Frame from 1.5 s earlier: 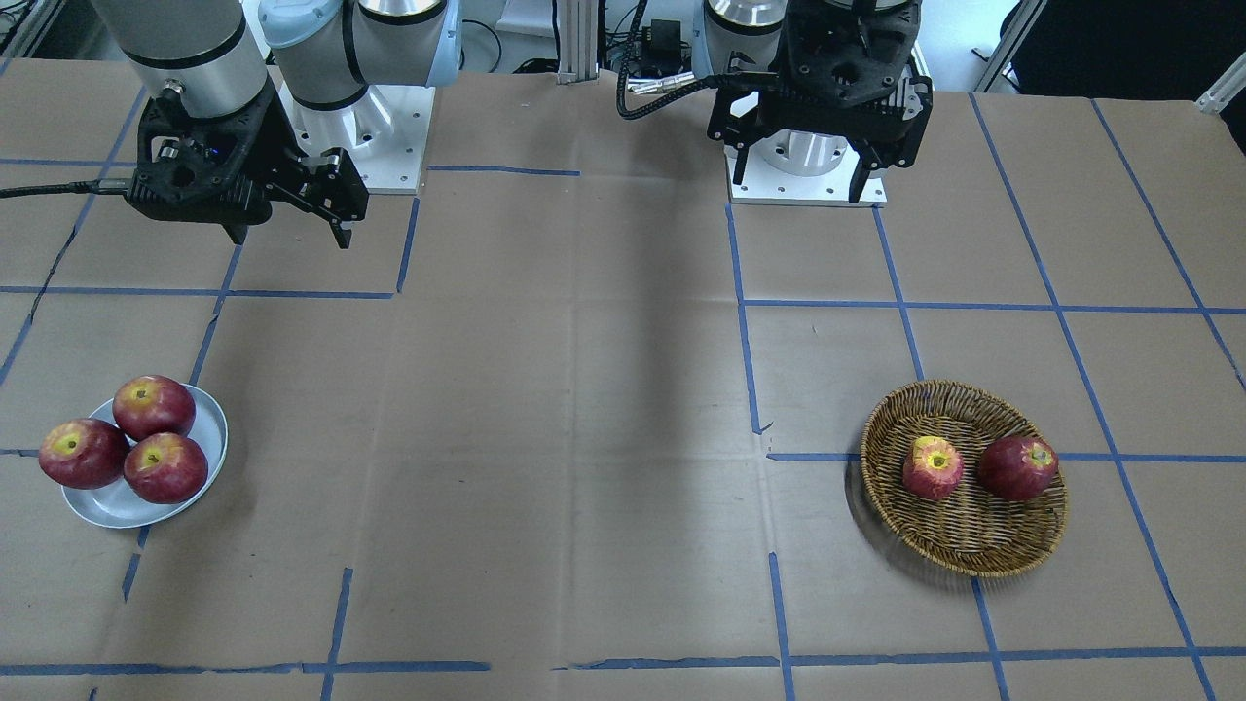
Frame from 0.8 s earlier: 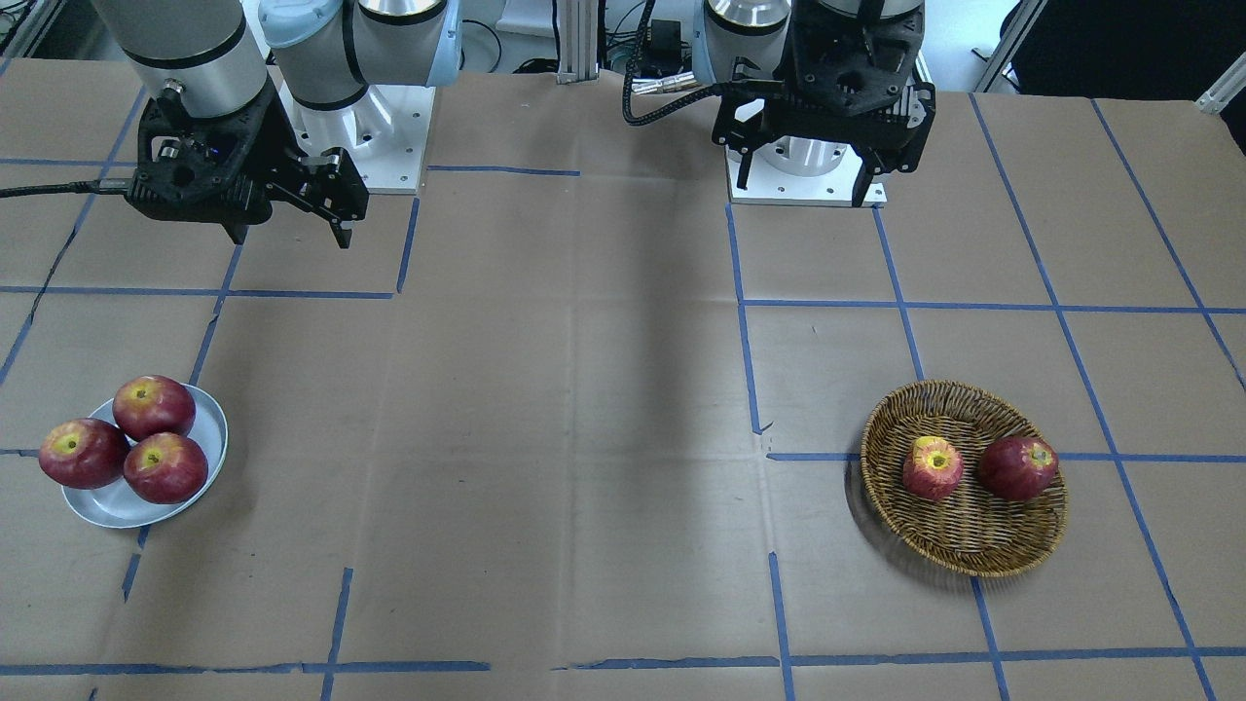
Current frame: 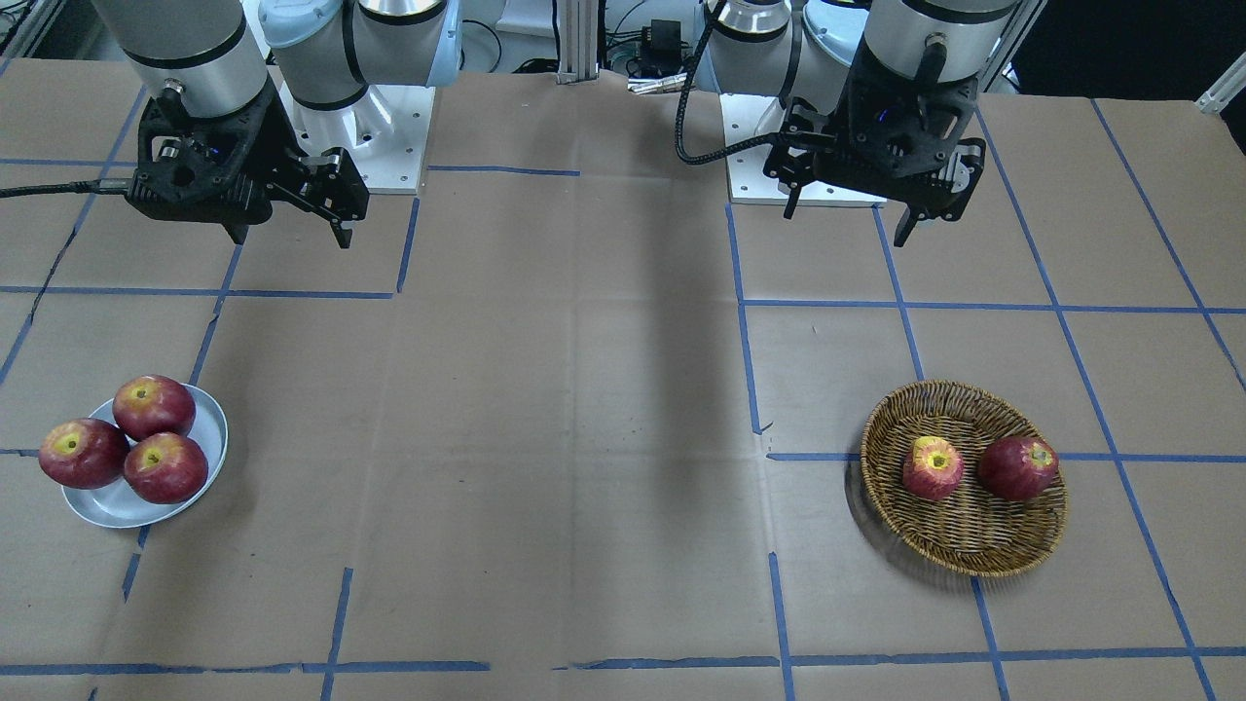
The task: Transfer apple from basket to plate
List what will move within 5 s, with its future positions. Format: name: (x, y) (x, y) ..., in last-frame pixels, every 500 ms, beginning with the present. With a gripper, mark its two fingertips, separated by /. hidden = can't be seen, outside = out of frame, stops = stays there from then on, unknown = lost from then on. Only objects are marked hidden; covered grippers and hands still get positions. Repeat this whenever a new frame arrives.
small red-yellow apple: (933, 465) (933, 465) (933, 465) (933, 465) (933, 465) (933, 465) (904, 465) (838, 464) (766, 462) (689, 459) (611, 456)
robot's left gripper: (894, 241)/(795, 215) (943, 332)/(853, 305) (964, 415)/(886, 385) (977, 458)/(903, 428) (964, 477)/(895, 449) (953, 488)/(891, 463) (939, 486)/(903, 472) (899, 492)/(858, 479) (729, 476)/(686, 466) (599, 470)/(561, 463) (587, 462)/(550, 456)

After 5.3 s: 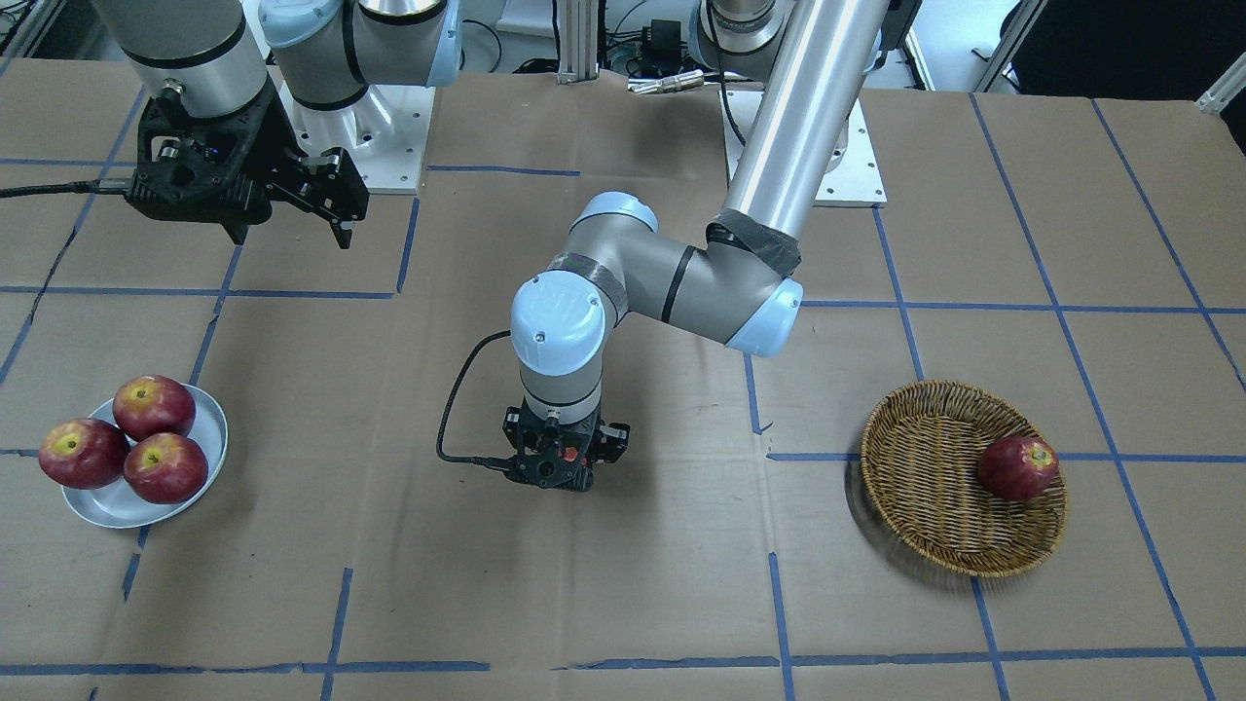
robot's left gripper: (587, 462)/(550, 456) (595, 461)/(539, 452) (607, 444)/(534, 432) (684, 360)/(601, 346) (795, 243)/(702, 229) (823, 204)/(728, 193) (851, 221)/(757, 215) stops
robot's right gripper: (344, 242)/(249, 238) (344, 242)/(249, 238) (344, 242)/(249, 238) (345, 246)/(250, 241) (412, 303)/(319, 298) (553, 383)/(467, 377) (597, 435)/(520, 429) (599, 454)/(528, 449) (600, 465)/(536, 461) (583, 466)/(544, 463) (528, 454)/(486, 450)

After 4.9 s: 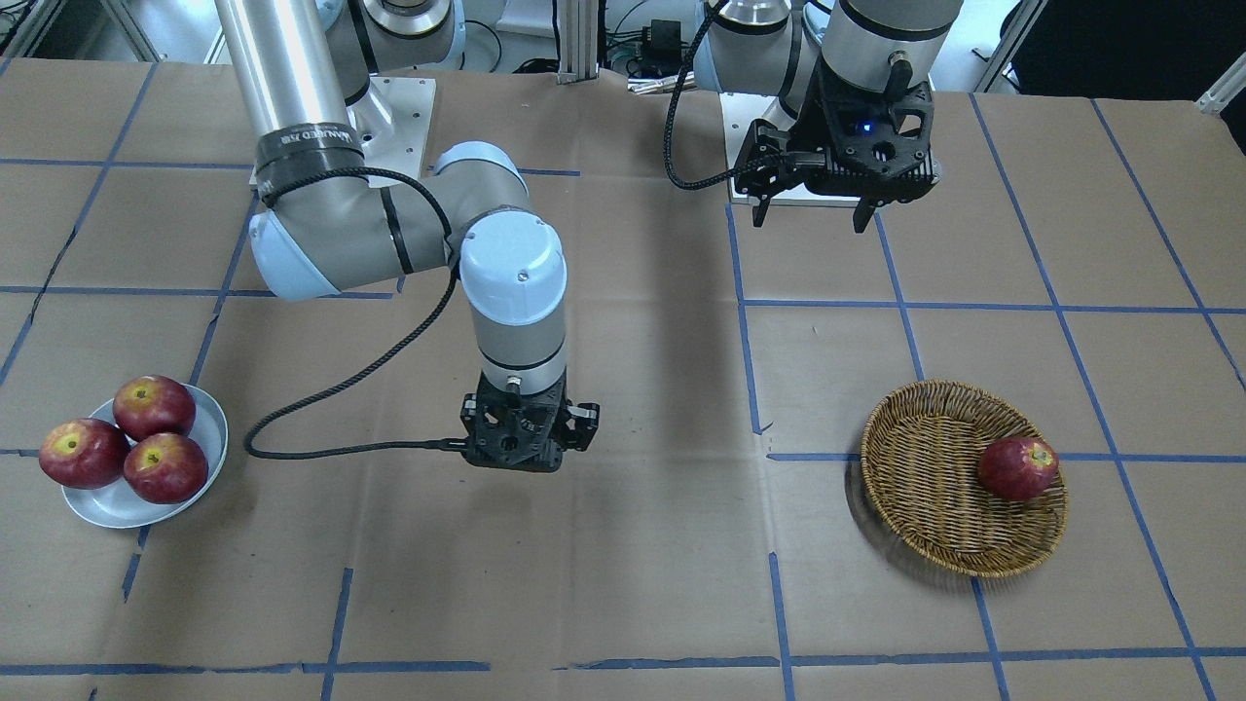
small red-yellow apple: hidden hidden (179, 433) (90, 430) (71, 428) (86, 427) (100, 426) stops
robot's right gripper: (555, 455)/(515, 452) (402, 455)/(356, 452) (215, 434)/(167, 433) (133, 439)/(85, 442) (131, 452)/(85, 457) (134, 442)/(90, 447) (143, 436)/(70, 443) (142, 417)/(56, 425) (232, 348)/(141, 353) (333, 274)/(240, 277) (340, 254)/(245, 257)

